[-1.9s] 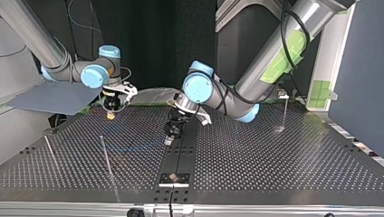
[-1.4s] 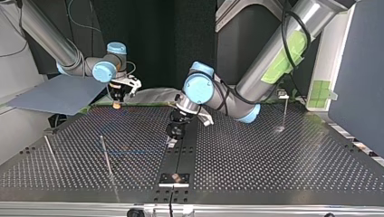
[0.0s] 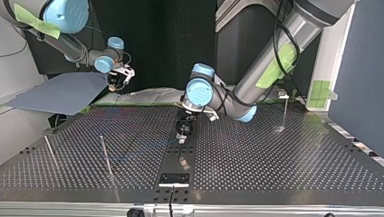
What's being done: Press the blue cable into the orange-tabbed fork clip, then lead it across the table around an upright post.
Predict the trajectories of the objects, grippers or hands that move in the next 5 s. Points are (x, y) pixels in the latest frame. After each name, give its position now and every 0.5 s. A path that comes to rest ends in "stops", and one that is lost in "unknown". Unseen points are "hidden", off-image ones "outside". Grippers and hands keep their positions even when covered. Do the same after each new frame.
blue cable: (150, 149) (150, 147) (150, 145) (150, 144) (150, 143) (151, 140) (150, 136) (147, 131) (144, 127) (142, 124) (141, 123)
robot's left gripper: (181, 140) (181, 140) (180, 138) (180, 130) (188, 125) (187, 120) (178, 118) (162, 122) (138, 129) (121, 130) (121, 127)
robot's right gripper: (114, 87) (115, 76) (114, 72) stops

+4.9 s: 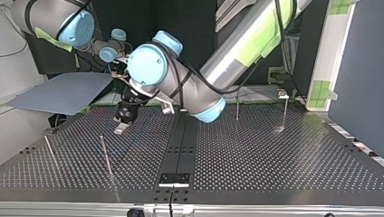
robot's left gripper: (118, 127) (128, 122) (128, 119) (130, 121) (137, 125) (138, 124) (138, 124) (149, 118) (169, 115) (185, 122) (202, 125)

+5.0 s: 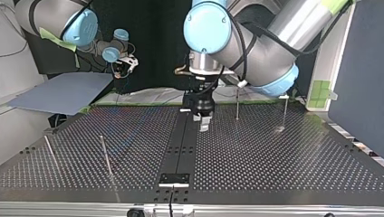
robot's left gripper: (202, 125) (218, 121) (216, 108) (223, 92) (231, 82) (234, 71) (243, 59) (248, 53) (238, 70) (232, 75) (235, 79)

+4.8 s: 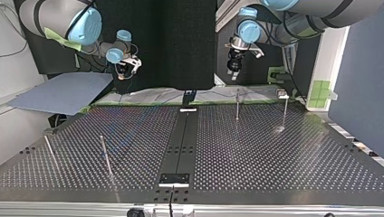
robot's left gripper: (232, 77) (239, 79) (242, 79) (248, 77) (253, 85) (259, 91) (254, 95) (251, 100) stops

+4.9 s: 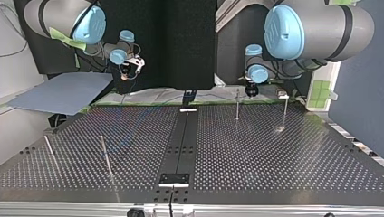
blue cable: (143, 118) (143, 116) (139, 111) (135, 108) (131, 106) stops
robot's left gripper: (252, 99) (250, 91) (248, 83) (245, 84) (245, 91) (245, 91) (244, 90) (248, 92) (247, 93) stops

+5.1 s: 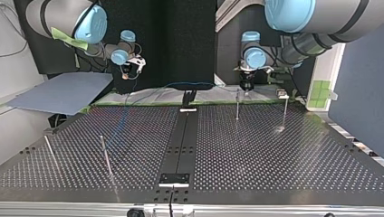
robot's left gripper: (247, 95) (247, 96) (249, 101) (249, 103) (250, 102) (249, 96) (248, 95) (246, 93) (243, 90) (242, 90) (237, 85)

